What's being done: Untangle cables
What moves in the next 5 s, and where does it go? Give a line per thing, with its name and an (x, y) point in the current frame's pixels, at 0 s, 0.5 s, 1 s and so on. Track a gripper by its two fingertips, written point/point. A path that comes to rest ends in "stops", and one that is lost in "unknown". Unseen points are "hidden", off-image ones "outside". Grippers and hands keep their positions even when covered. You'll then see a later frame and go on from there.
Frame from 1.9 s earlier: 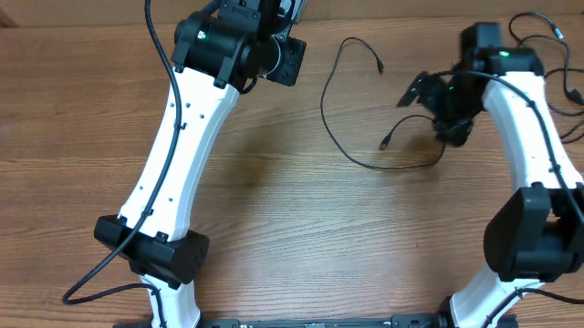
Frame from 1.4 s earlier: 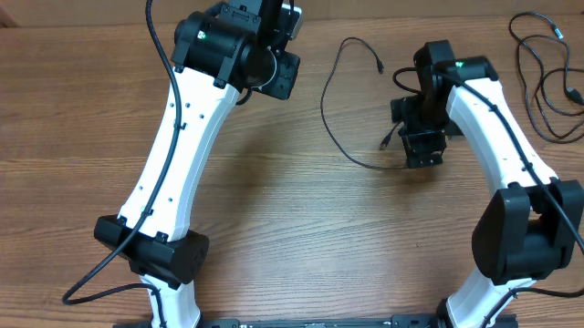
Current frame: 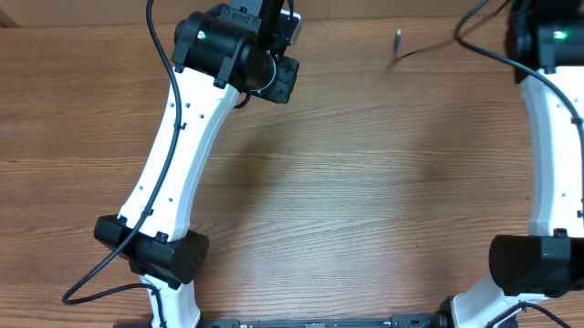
thin black cable: (456, 38) (501, 78) (546, 117) (568, 141) (575, 153) (547, 159) (549, 174) (549, 180) stops
robot's left gripper: (273, 83)/(284, 86) (274, 82)/(285, 85) (273, 81)/(286, 85) (275, 77)/(287, 81) (276, 74)/(288, 78) (277, 80)/(288, 84) (277, 80)/(289, 84) (273, 76)/(294, 83) stops
robot's right gripper: outside outside outside outside outside outside outside outside (546, 23)/outside (540, 51)/outside (563, 34)/outside

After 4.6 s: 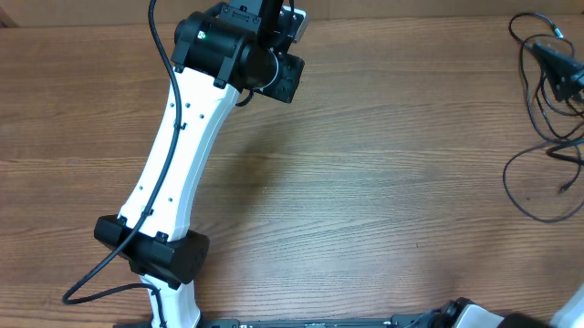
robot's left gripper: (274, 77)/(296, 85) (275, 75)/(297, 84) (277, 75)/(297, 84) (280, 91)/(298, 99) (279, 99)/(299, 106) (275, 115)/(292, 121) (288, 113)/(303, 120) (292, 106)/(309, 113) (291, 100)/(314, 110) (281, 95)/(324, 115) (282, 90)/(325, 110)
robot's right gripper: (539, 43)/outside outside outside (461, 117)/(522, 99) (439, 167)/(505, 141) (418, 161)/(473, 151) (447, 165)/(495, 179) (436, 201)/(482, 216) (436, 210)/(482, 226) stops

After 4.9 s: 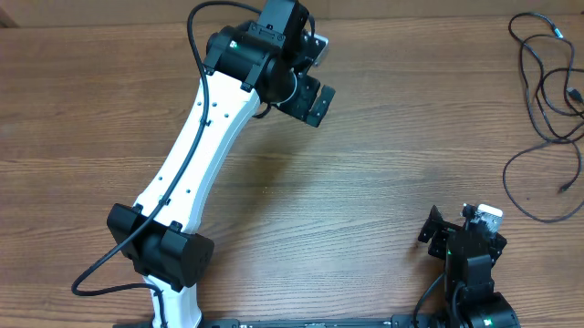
robot's left gripper: (282, 92)/(325, 111) (283, 66)/(325, 90) (250, 135)/(291, 162) (182, 173)/(232, 189) (158, 183)/(210, 189) (147, 192)/(198, 193) (139, 197)/(188, 189) stops
robot's right gripper: (436, 210)/(482, 226) (436, 210)/(482, 226) (436, 210)/(482, 226) (436, 210)/(482, 226) (436, 210)/(482, 226) (436, 210)/(482, 226) (436, 210)/(482, 226) (436, 210)/(482, 226) (436, 210)/(481, 226) (447, 180)/(490, 194) (437, 186)/(485, 193)

